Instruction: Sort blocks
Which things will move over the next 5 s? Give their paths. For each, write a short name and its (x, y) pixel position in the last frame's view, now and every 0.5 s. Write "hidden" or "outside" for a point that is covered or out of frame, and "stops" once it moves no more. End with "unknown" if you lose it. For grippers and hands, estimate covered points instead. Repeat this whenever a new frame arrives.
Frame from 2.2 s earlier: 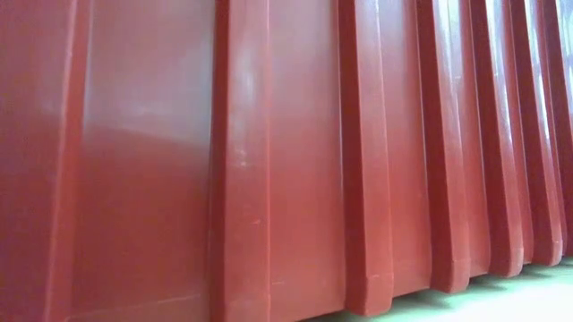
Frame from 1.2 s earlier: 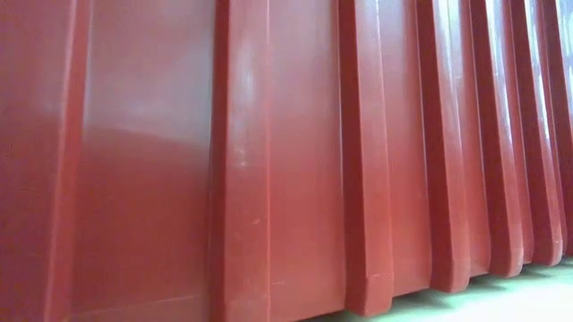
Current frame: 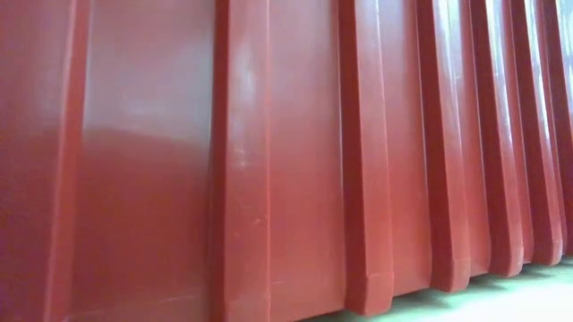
red ribbed plastic bin: (276, 148) (276, 148) (276, 147) (276, 145) (279, 140) (282, 137) stops

